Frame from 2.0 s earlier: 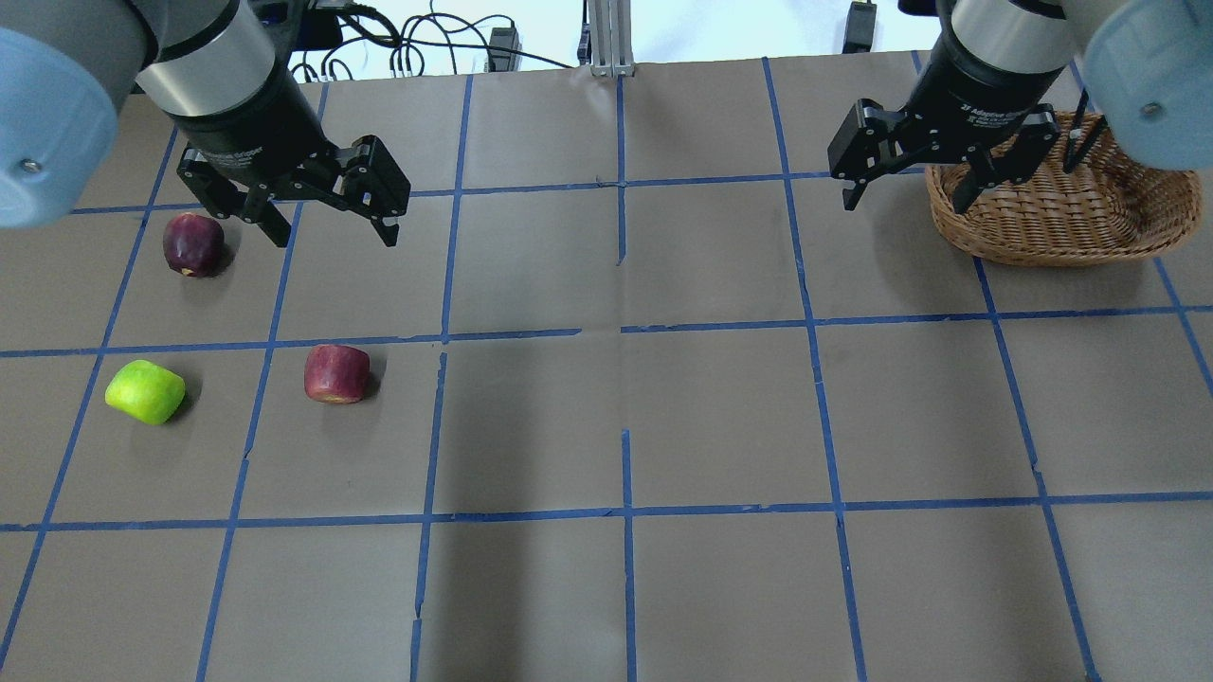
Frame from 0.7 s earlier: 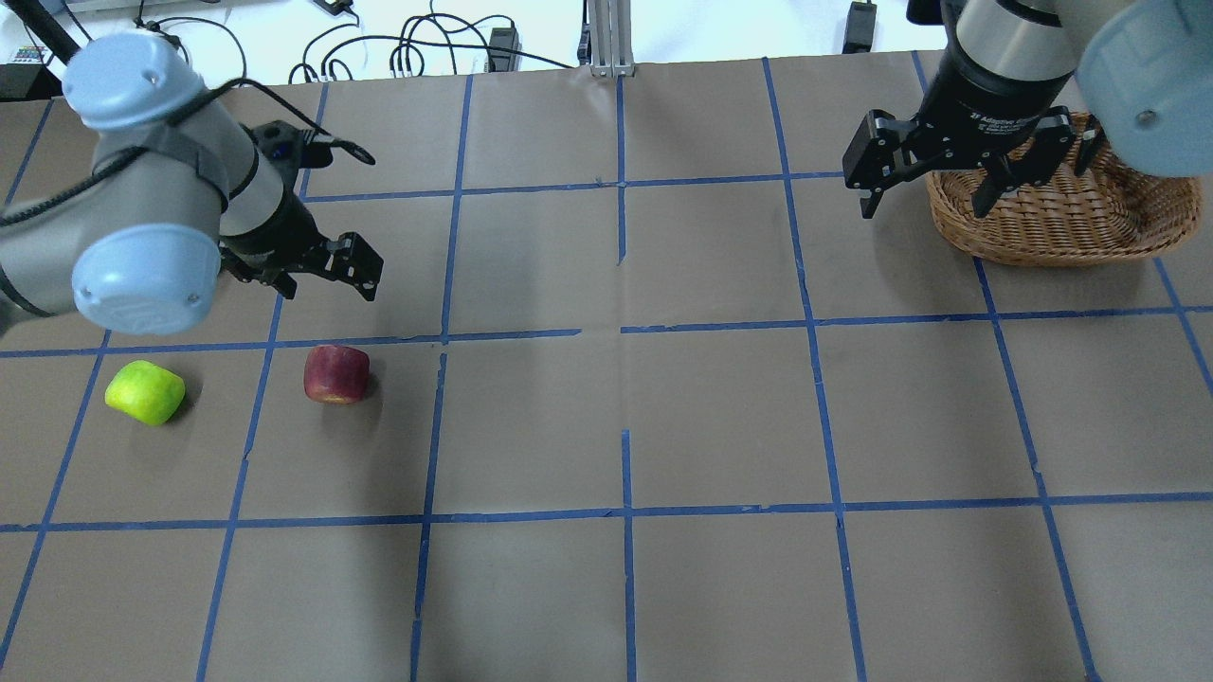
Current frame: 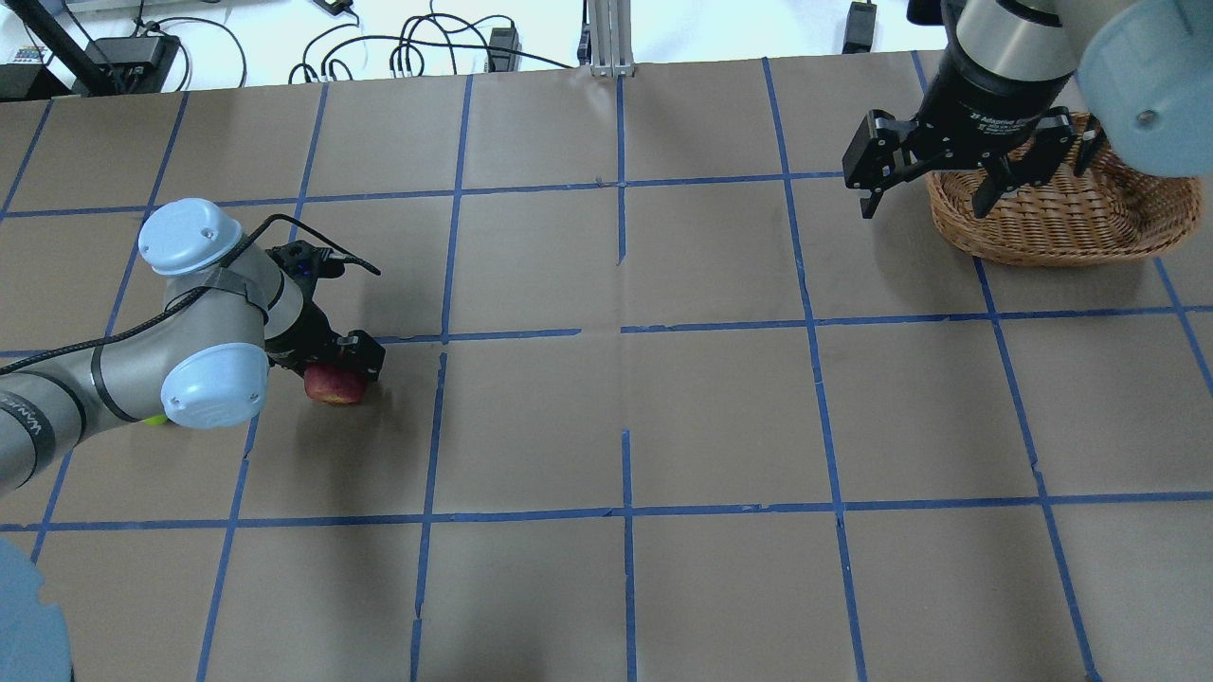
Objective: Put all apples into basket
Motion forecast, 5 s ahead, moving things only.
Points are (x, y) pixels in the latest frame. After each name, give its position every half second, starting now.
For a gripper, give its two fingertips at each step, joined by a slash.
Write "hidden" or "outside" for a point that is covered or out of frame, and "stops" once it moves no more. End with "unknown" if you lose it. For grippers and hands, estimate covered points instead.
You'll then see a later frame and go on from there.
red apple: (337, 373) (351, 360) (496, 296) (609, 306) (619, 313) stops
green apple: (146, 390) (146, 390) (146, 390) hidden hidden (146, 390) (146, 390) (146, 390) (146, 390) (146, 386) (148, 340)
robot's left gripper: (312, 371)/(374, 374) (329, 365)/(380, 362) (467, 304)/(518, 287) (587, 318)/(635, 296) (574, 300)/(636, 274) (398, 259)/(472, 246) (187, 261)/(252, 273) (108, 326)/(159, 344) (123, 368)/(174, 388) (129, 392)/(179, 411) (132, 352)/(184, 360)
robot's right gripper: (868, 210)/(971, 210) (869, 210)/(971, 210) (867, 213)/(969, 213) (861, 232)/(960, 232) (851, 229)/(949, 231) (792, 229)/(881, 230) (661, 270)/(739, 253) (590, 303)/(658, 280) (581, 324)/(645, 301) (585, 336)/(646, 313) (583, 333)/(643, 311)

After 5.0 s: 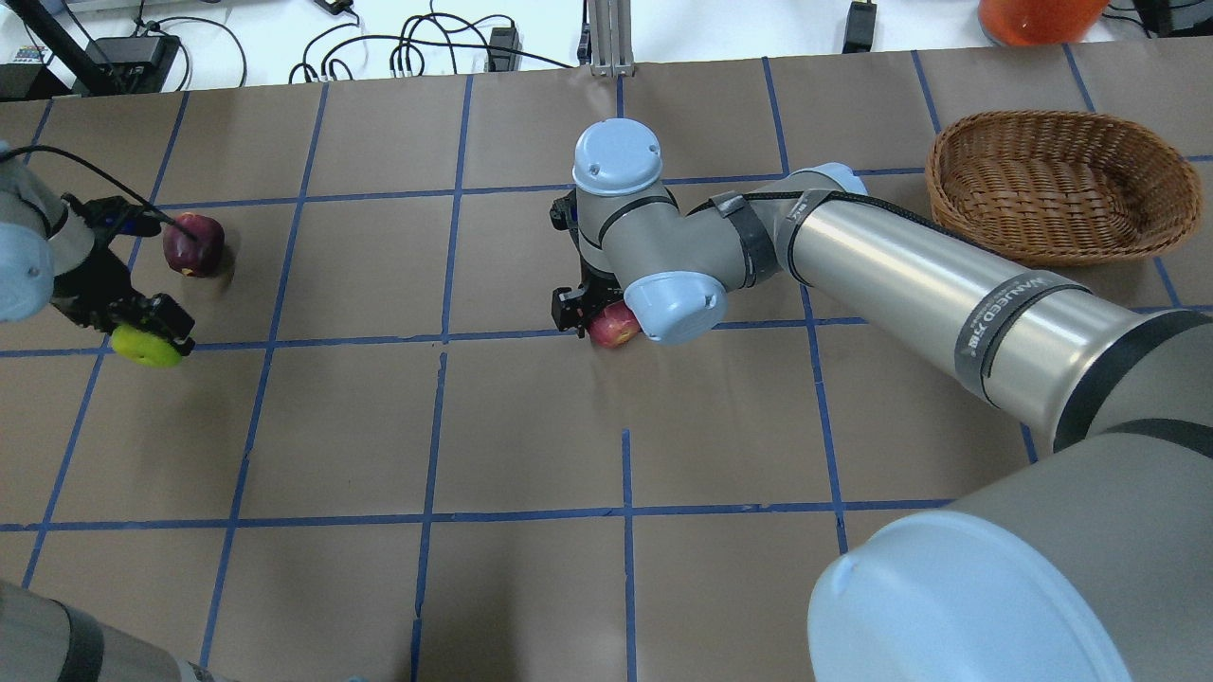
red apple: (614, 318) (624, 312) (685, 266) (857, 179) (1031, 143) (1123, 149) (1128, 177) (1128, 186) stops
green apple: (148, 337) (296, 266) (462, 254) (614, 290) (628, 310) stops
robot's left gripper: (137, 346)/(189, 354) (282, 277)/(342, 265) (436, 274)/(494, 251) (595, 313)/(646, 286) (590, 317)/(649, 289) (467, 225)/(533, 198) (267, 181)/(331, 174) (164, 204)/(220, 213) (157, 235)/(209, 244) (170, 244)/(221, 251) (186, 233)/(229, 237)
robot's right gripper: (583, 333)/(643, 310) (590, 323)/(638, 305) (650, 273)/(701, 259) (823, 176)/(882, 168) (1012, 137)/(1074, 126) (1089, 149)/(1149, 139) (1098, 176)/(1158, 169) (1092, 179)/(1161, 172) (1079, 156)/(1153, 147) (926, 156)/(998, 147) (720, 222)/(782, 195)

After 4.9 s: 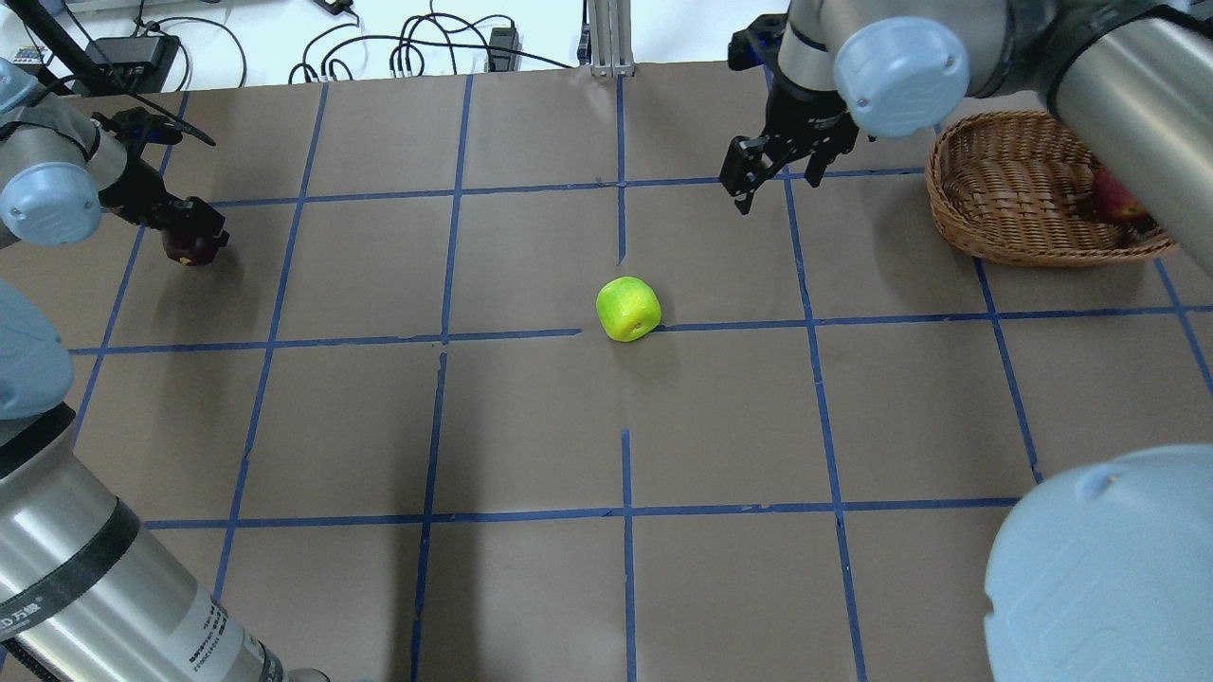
green apple: (629, 309) (629, 309) (629, 309) (657, 288) (685, 268) (782, 239) (910, 207) (1038, 175) (1060, 176) (1059, 185) (1058, 191)
dark purple-red apple: (191, 235) (223, 255) (366, 282) (458, 303) (550, 325) (589, 332) (606, 333) (622, 333) stops
robot's left gripper: (182, 236)/(224, 241) (209, 254)/(257, 250) (348, 294)/(402, 273) (472, 318)/(525, 288) (534, 340)/(586, 307) (577, 359)/(628, 329) (595, 352)/(643, 324) (586, 325)/(643, 292) (522, 278)/(598, 249) (368, 253)/(460, 253) (291, 240)/(388, 242)
robot's right gripper: (752, 204)/(817, 181) (648, 275)/(706, 243) (609, 301)/(663, 271) (607, 312)/(657, 285) (630, 295)/(676, 271) (768, 212)/(821, 196) (935, 138)/(998, 128) (1014, 169)/(1076, 157) (1038, 183)/(1099, 172) (1041, 162)/(1114, 149) (904, 157)/(975, 142)

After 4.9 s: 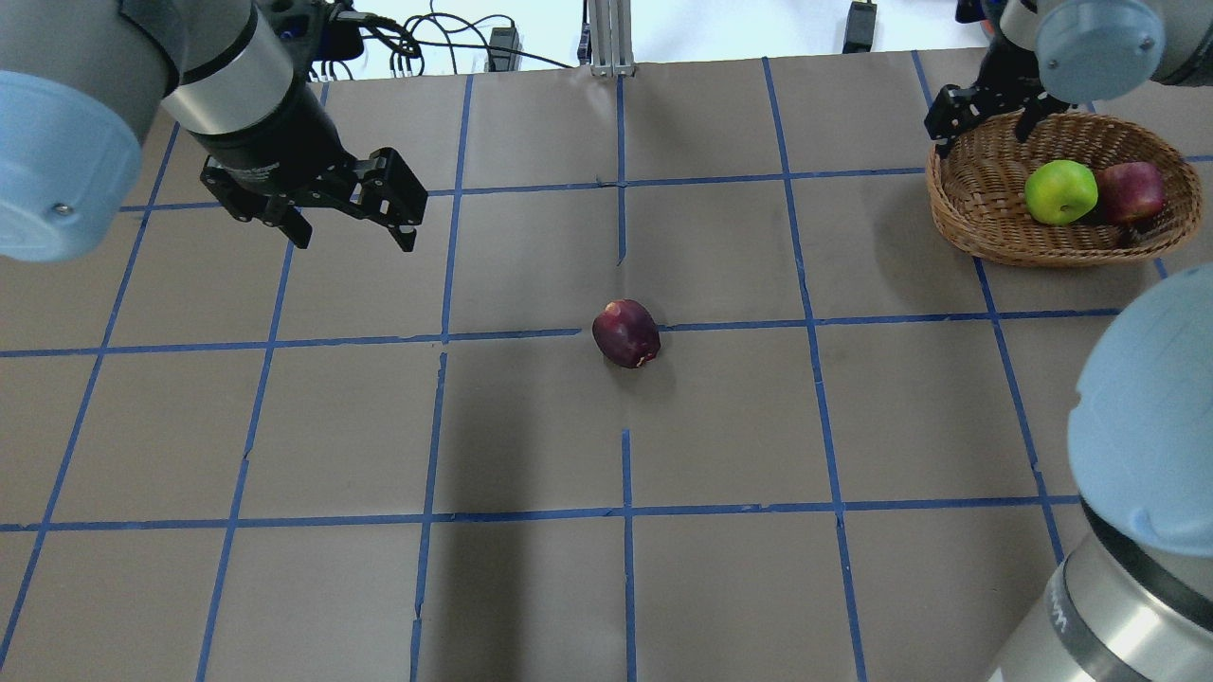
dark purple-red apple: (625, 333) (625, 333) (625, 333) (625, 333) (625, 333) (626, 334) (633, 322) (654, 290) (787, 200) (969, 129) (1003, 150)
robot's left gripper: (313, 241)/(408, 243) (260, 242)/(360, 241) (258, 246)/(359, 239) stops
robot's right gripper: (945, 152)/(1018, 137) (765, 203)/(834, 182) (658, 254)/(725, 224) (616, 301)/(678, 268) (604, 332)/(662, 301) (595, 346)/(651, 317) (597, 345)/(644, 318) (622, 297)/(668, 272) (794, 165)/(848, 155) (931, 124)/(989, 120) (981, 150)/(1038, 147)

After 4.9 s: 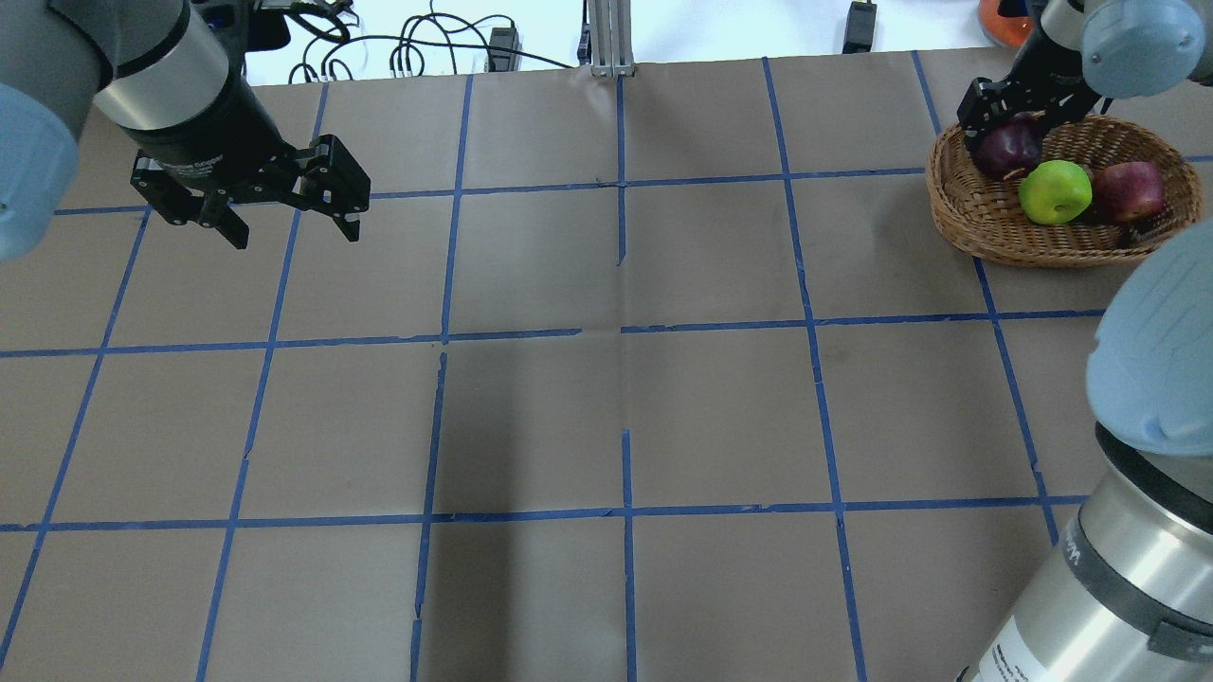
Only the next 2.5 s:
dark purple-red apple: (1004, 148) (997, 159) (990, 170) (984, 180) stops
robot's right gripper: (971, 144)/(1029, 141) (985, 163)/(1041, 162) (981, 155)/(1050, 152) (989, 120)/(1072, 115) (898, 149)/(996, 148) (839, 209)/(941, 210)

